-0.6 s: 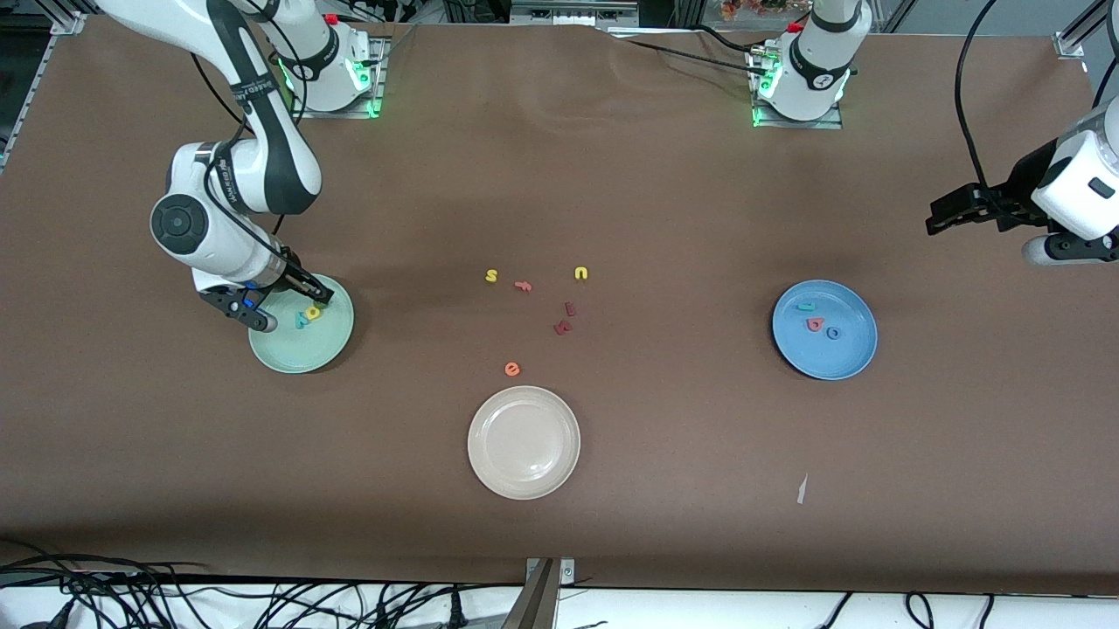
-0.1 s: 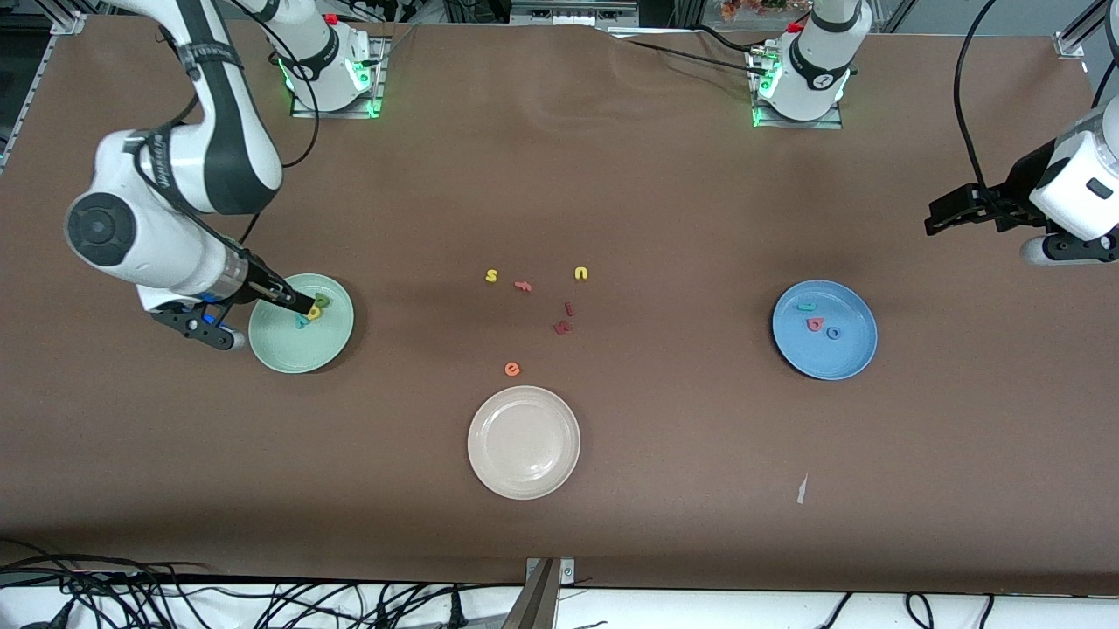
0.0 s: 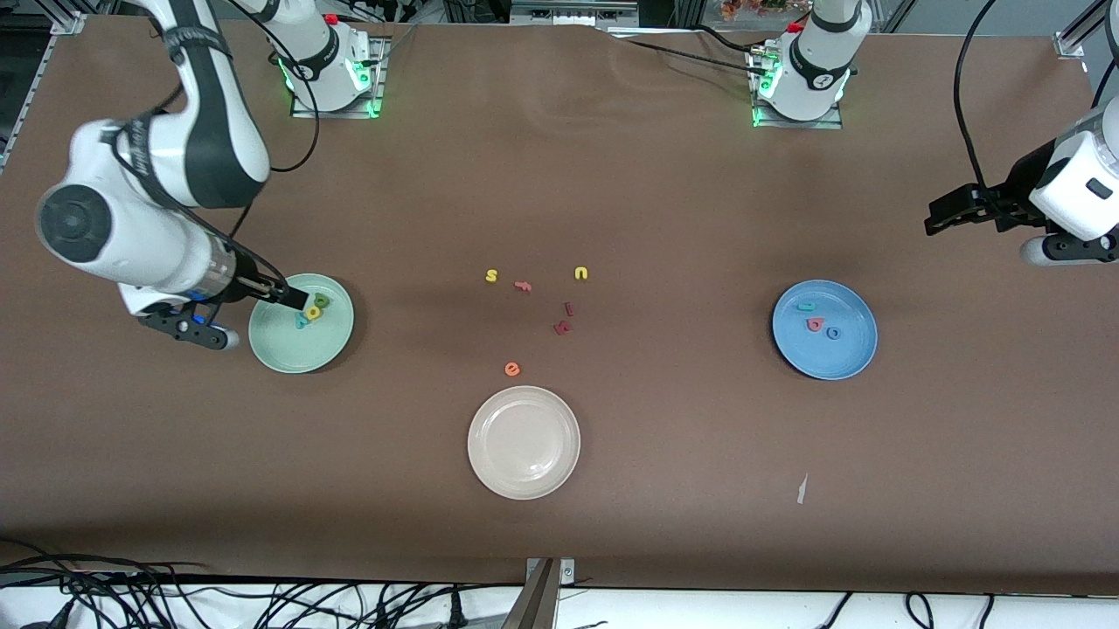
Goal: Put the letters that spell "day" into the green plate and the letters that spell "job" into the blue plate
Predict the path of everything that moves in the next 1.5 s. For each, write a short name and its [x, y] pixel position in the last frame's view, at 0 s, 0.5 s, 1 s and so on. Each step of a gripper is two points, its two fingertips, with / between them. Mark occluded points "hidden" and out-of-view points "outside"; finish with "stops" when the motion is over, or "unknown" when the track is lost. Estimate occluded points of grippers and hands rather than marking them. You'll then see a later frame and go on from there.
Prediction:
robot's right gripper: [255, 284]/[302, 301] [163, 262]/[225, 261] [174, 259]/[235, 257] [169, 253]/[232, 253]

